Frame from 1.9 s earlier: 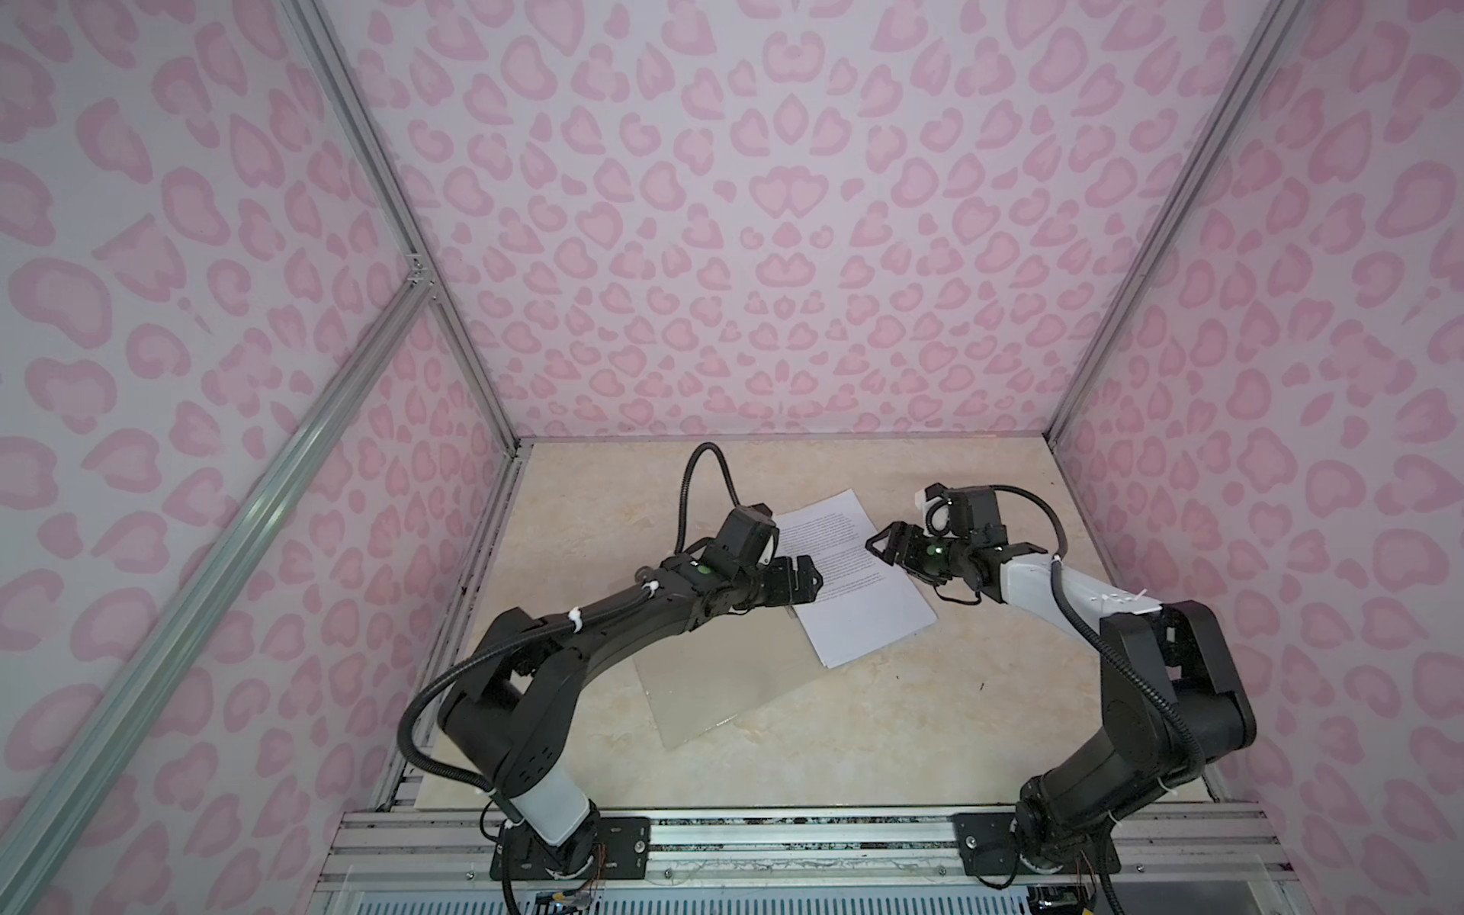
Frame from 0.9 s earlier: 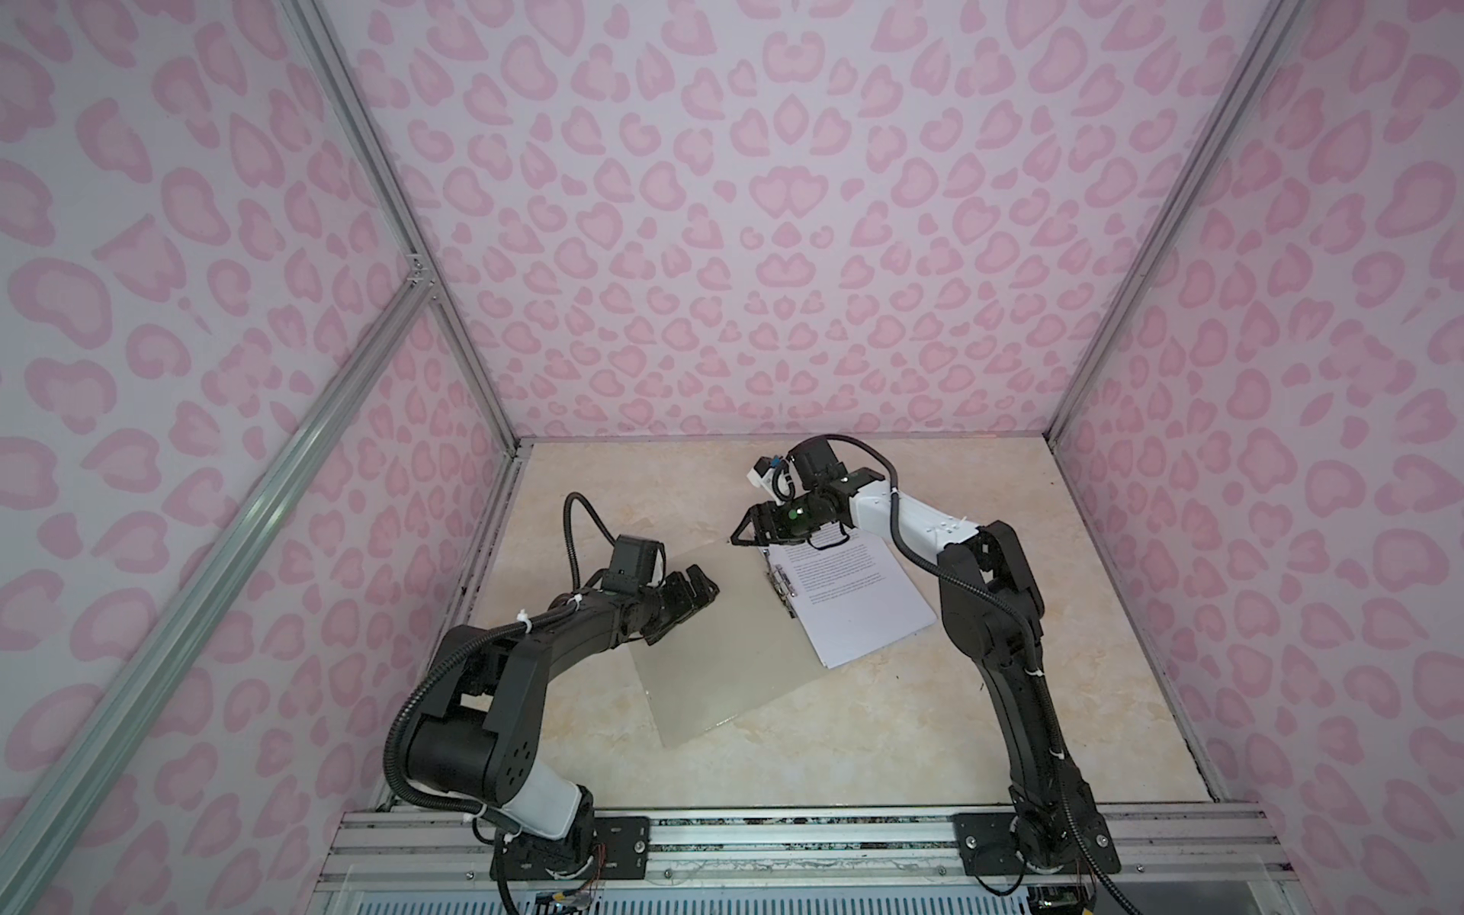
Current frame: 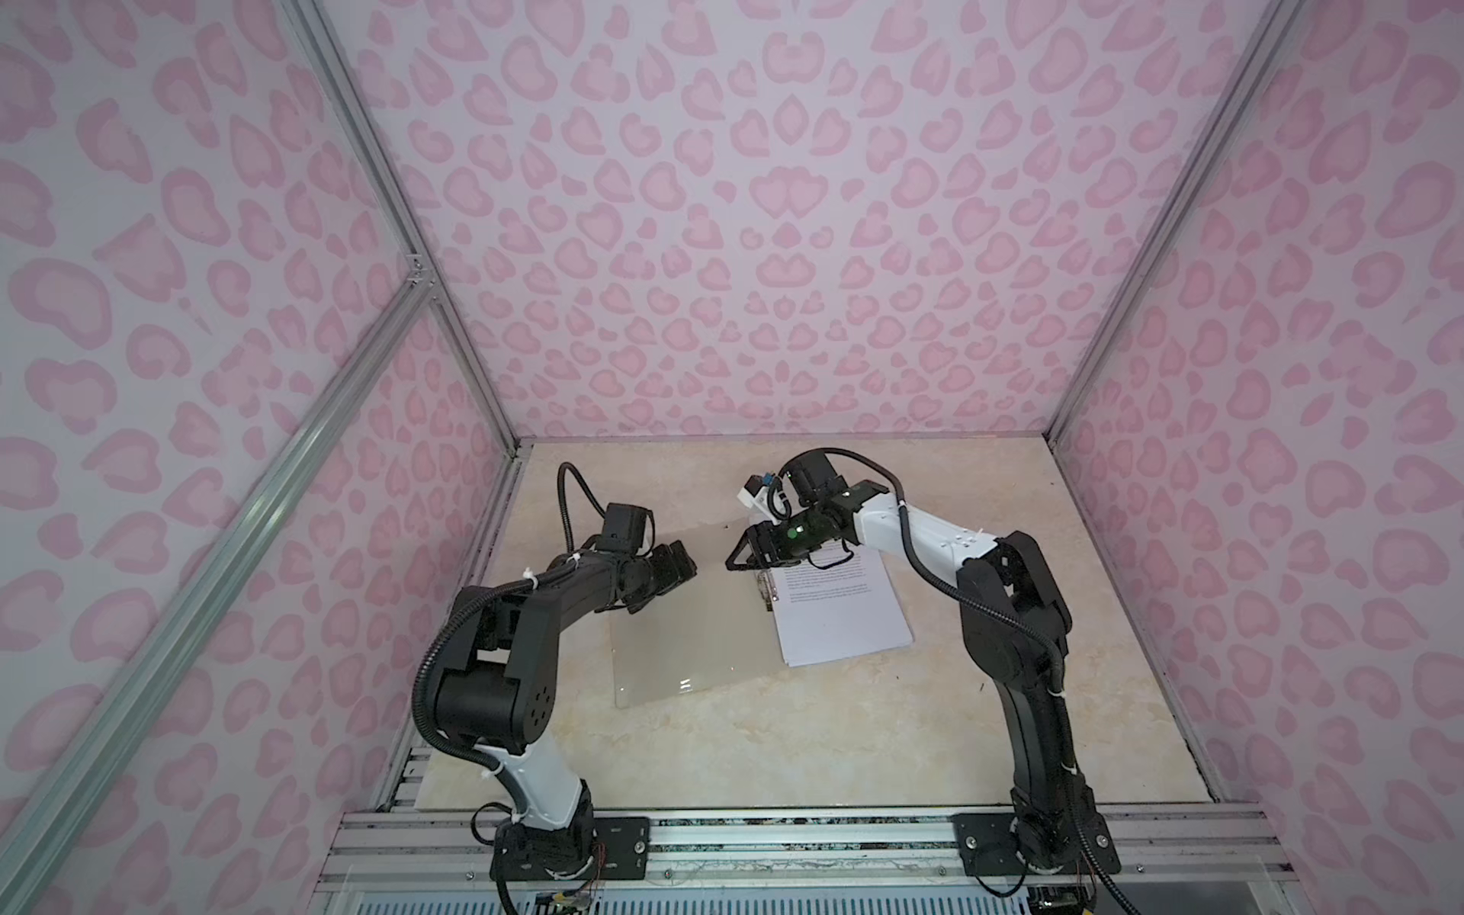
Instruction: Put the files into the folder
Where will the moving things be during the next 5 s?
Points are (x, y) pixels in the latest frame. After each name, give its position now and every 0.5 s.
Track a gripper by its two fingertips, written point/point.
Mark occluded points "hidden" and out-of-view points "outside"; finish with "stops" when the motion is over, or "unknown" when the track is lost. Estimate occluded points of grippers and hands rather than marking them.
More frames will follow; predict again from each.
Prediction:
robot's left gripper: (657, 590)/(696, 566) (725, 559)/(758, 547) (747, 559)/(762, 553) (752, 562)/(760, 558) (756, 561)/(761, 559) stops
robot's right gripper: (727, 565)/(746, 563) (790, 559)/(797, 562) (787, 557)/(793, 562) (781, 563)/(787, 568) (772, 561)/(780, 568) (769, 568)/(777, 574) (768, 571)/(773, 576) (767, 571)/(770, 574) (774, 587)/(775, 588) (782, 601)/(783, 602) (794, 603)/(795, 604)

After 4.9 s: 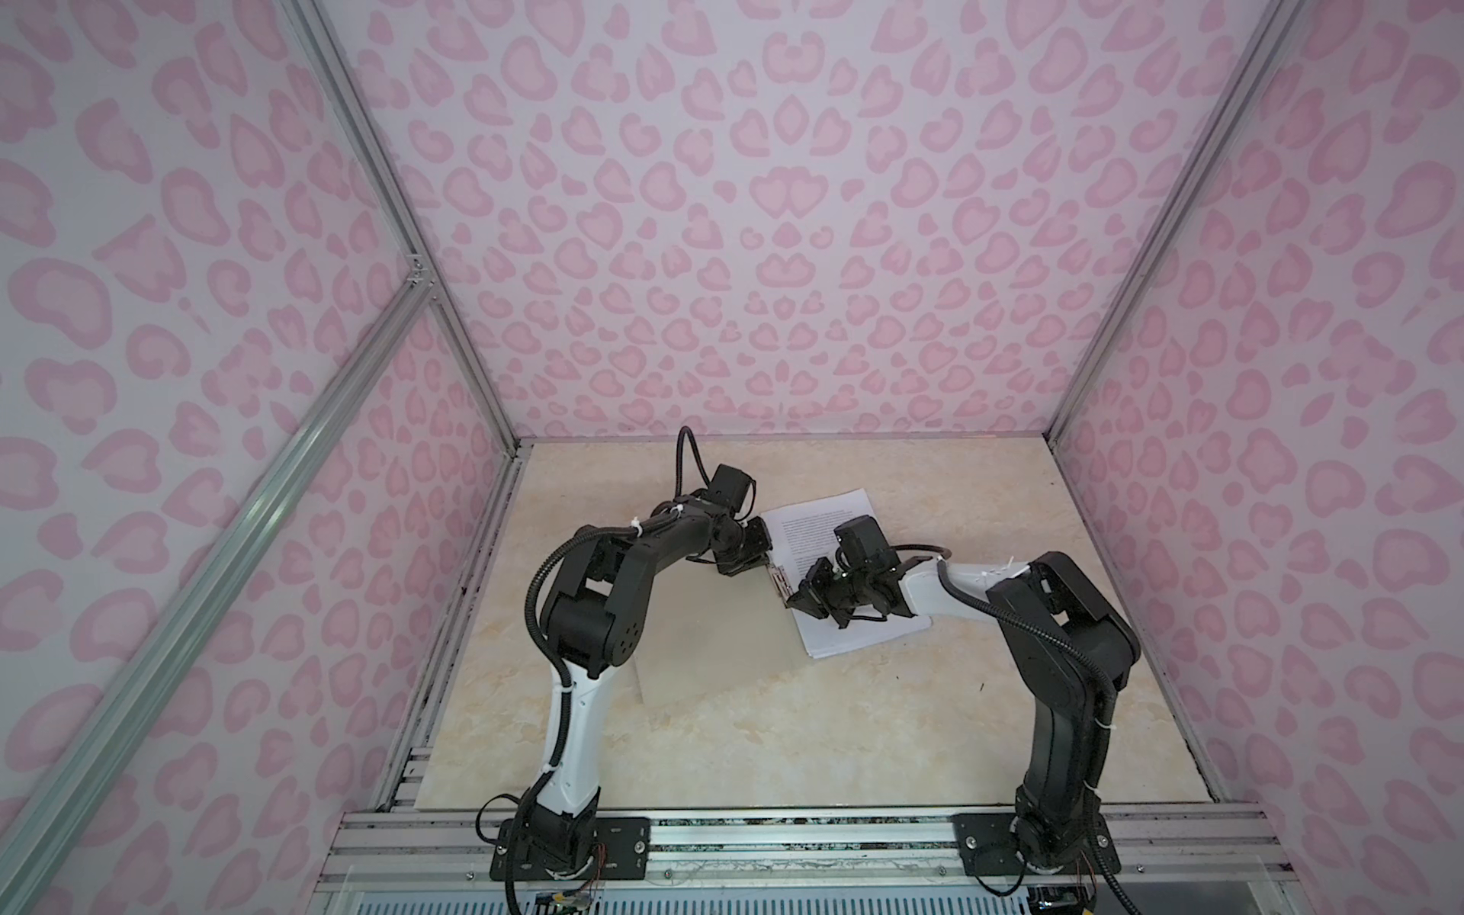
white printed paper sheets: (842, 572) (840, 569) (838, 565) (834, 562) (831, 560) (833, 558) (835, 556) (829, 547) stops
robot's left gripper: (764, 561)/(766, 560) (765, 557)/(767, 556) (764, 554)/(766, 553) (761, 548)/(762, 547) (761, 553)/(765, 551) (762, 556)/(766, 553) (763, 559)/(768, 557) (759, 552)/(780, 542) (672, 601)/(717, 573) (640, 693)/(683, 657) (651, 670)/(688, 633)
robot's right gripper: (793, 603)/(793, 604) (794, 604)/(795, 605) (791, 599)/(792, 600) (784, 595)/(785, 596) (780, 591)/(781, 592) (779, 587)/(782, 588) (780, 584)/(788, 590) (781, 575)/(800, 589) (804, 531)/(831, 547) (865, 519)/(894, 533) (855, 512)/(879, 526)

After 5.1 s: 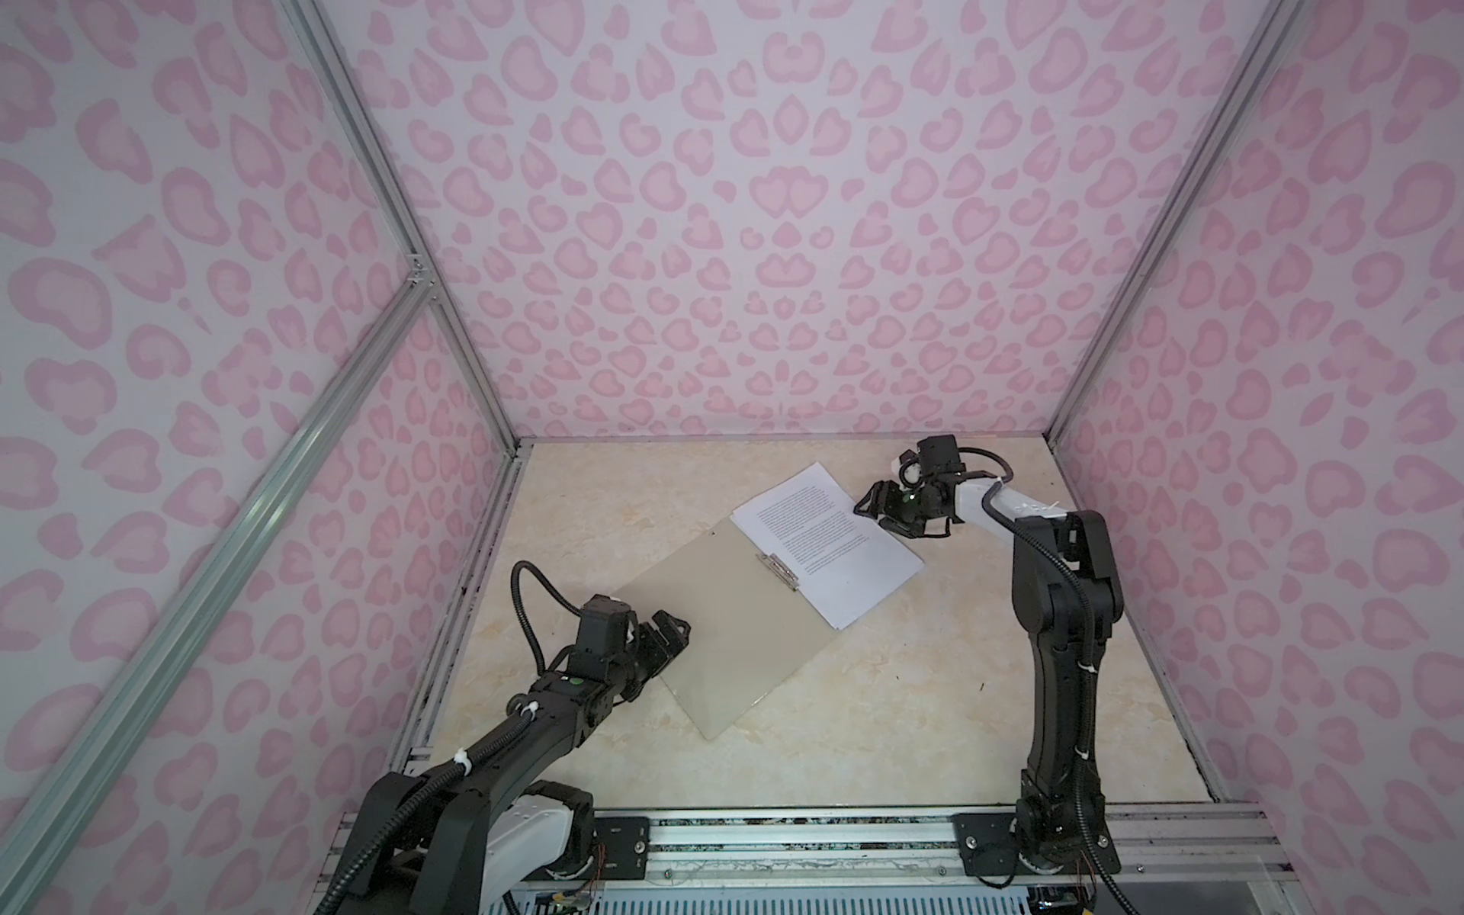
beige folder with metal clip: (766, 597) (741, 583) (769, 556) (787, 564) (794, 567) (794, 567) (783, 602) (793, 629) stops
white printed paper sheets: (828, 544) (814, 544) (801, 560) (799, 562) (798, 563) (797, 564) (787, 602) (796, 629) stops
robot's left gripper: (652, 666)/(688, 629) (655, 609)/(690, 575) (718, 539)/(758, 514) (790, 520)/(832, 498) (709, 554)/(749, 529) (718, 574)/(760, 553) (738, 603)/(784, 591) (712, 624)/(759, 608) (621, 576)/(675, 556) (506, 621)/(561, 584) (522, 598)/(579, 573)
robot's right gripper: (854, 511)/(878, 525) (845, 515)/(867, 528) (830, 531)/(851, 545) (879, 496)/(899, 518) (835, 506)/(861, 518) (817, 541)/(846, 547) (818, 604)/(847, 611) (843, 614)/(874, 626) (912, 532)/(958, 557) (977, 552)/(1036, 569) (990, 581)/(1050, 598)

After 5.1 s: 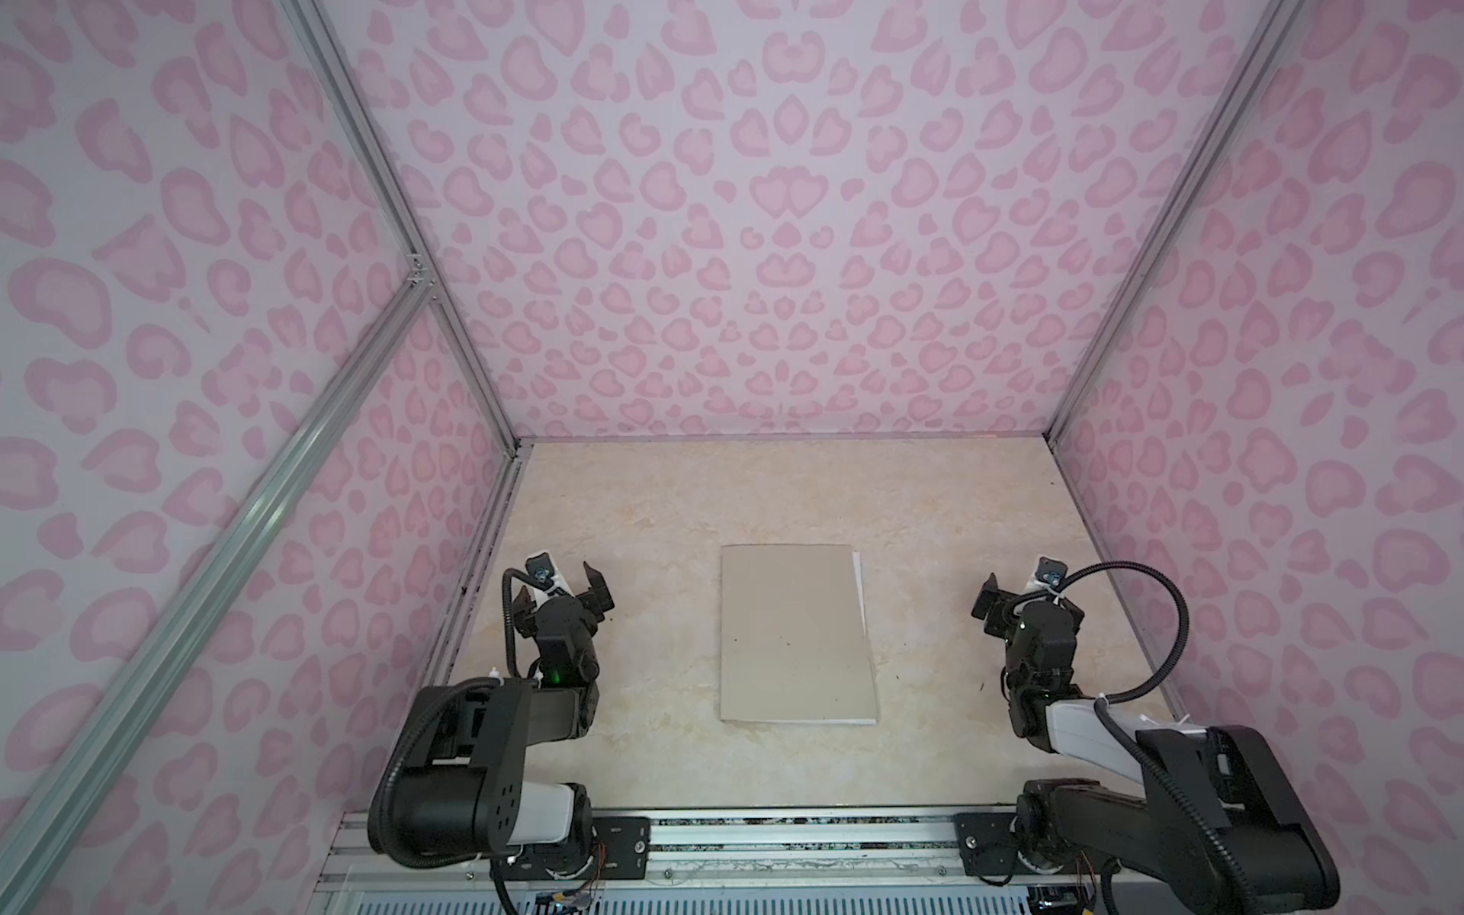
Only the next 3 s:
robot's right gripper: (994, 577)/(1055, 595) (973, 542)/(1031, 551) (964, 552)/(1022, 556) stops

